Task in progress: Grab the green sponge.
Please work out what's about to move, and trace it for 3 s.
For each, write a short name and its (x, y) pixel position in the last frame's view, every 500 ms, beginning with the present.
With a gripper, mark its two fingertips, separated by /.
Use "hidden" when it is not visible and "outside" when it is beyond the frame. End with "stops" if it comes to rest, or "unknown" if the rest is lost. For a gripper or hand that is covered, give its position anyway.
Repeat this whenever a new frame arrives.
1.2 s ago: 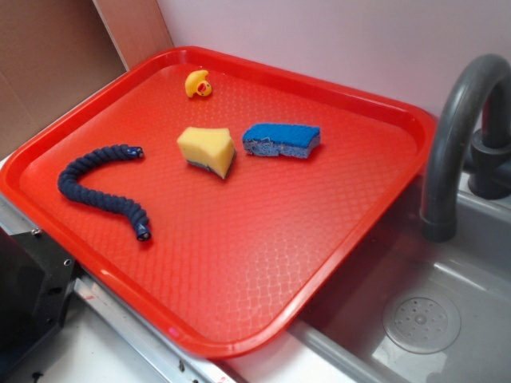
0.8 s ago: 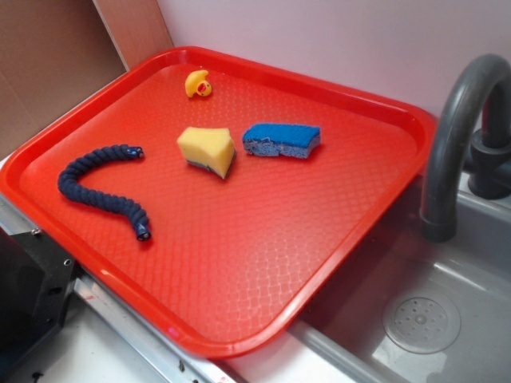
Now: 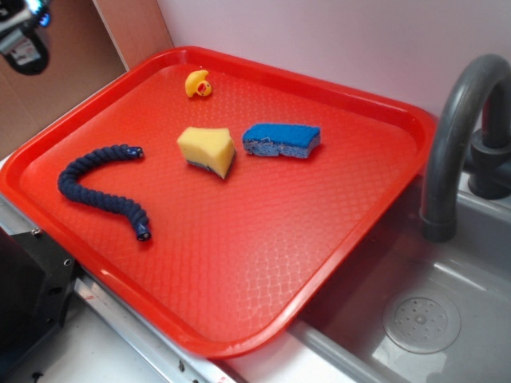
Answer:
yellow sponge with green scouring pad: (208, 151) (208, 151) (208, 151) (208, 151) (210, 149) (213, 146) (216, 144)
robot's right gripper: (41, 39)/(44, 70) (121, 59)/(112, 95) (176, 96)/(165, 134) (209, 128)/(188, 166) (216, 145)/(194, 183) (211, 149)/(194, 179) (206, 153)/(196, 173)

